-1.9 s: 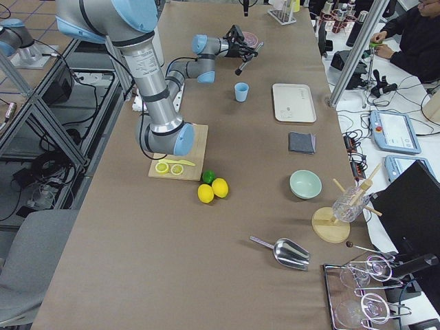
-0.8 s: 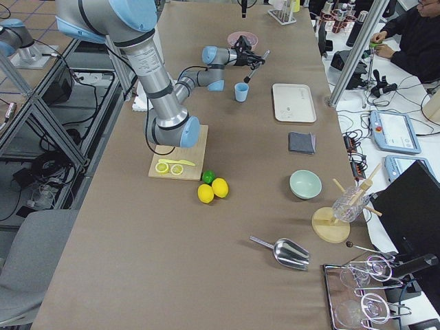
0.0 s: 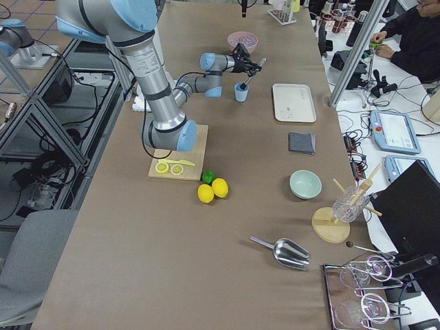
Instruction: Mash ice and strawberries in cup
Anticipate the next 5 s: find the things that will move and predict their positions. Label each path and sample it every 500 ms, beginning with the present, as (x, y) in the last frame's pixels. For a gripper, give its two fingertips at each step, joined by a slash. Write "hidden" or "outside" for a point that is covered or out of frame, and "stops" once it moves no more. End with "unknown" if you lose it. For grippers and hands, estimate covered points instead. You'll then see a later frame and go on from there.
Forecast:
steel muddler with black tip: (254, 73) (252, 74) (251, 75) (252, 72) (254, 68) (253, 68) (252, 71) (251, 70) (254, 67) (257, 74) (254, 104)
robot's left gripper: (244, 10)/(243, 18) (244, 10)/(243, 18) (244, 9)/(244, 17) (244, 9)/(244, 17) (244, 9)/(243, 17) (243, 9)/(243, 17) (243, 9)/(243, 17) (243, 8)/(243, 17) (243, 8)/(243, 16) (244, 5)/(244, 13) (245, 2)/(245, 10)
robot's right gripper: (259, 66)/(261, 70) (257, 69)/(259, 72) (257, 69)/(259, 72) (259, 59)/(261, 62) (260, 56)/(263, 60) (257, 65)/(260, 69) (256, 72)/(258, 76) (257, 63)/(259, 67) (261, 50)/(264, 54) (265, 63)/(267, 67) (267, 100)/(268, 104)

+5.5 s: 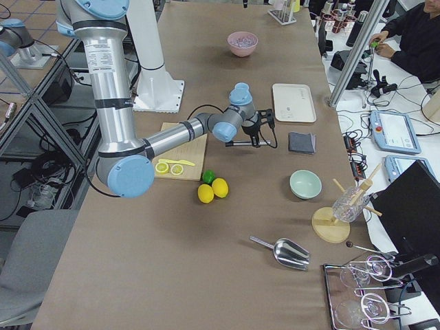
steel muddler with black tip: (247, 143) (246, 154) (244, 166) (243, 171) stops
robot's left gripper: (244, 1)/(245, 9) outside/(244, 8) outside/(244, 8) (244, 0)/(244, 8) outside/(247, 7) outside outside outside stops
robot's right gripper: (258, 142)/(259, 146) (253, 163)/(253, 167) (253, 170)/(253, 175) (255, 166)/(254, 178) (262, 161)/(262, 179) (264, 171)/(267, 189) (250, 196)/(254, 218) (237, 205)/(240, 230) (229, 205)/(231, 230) stops

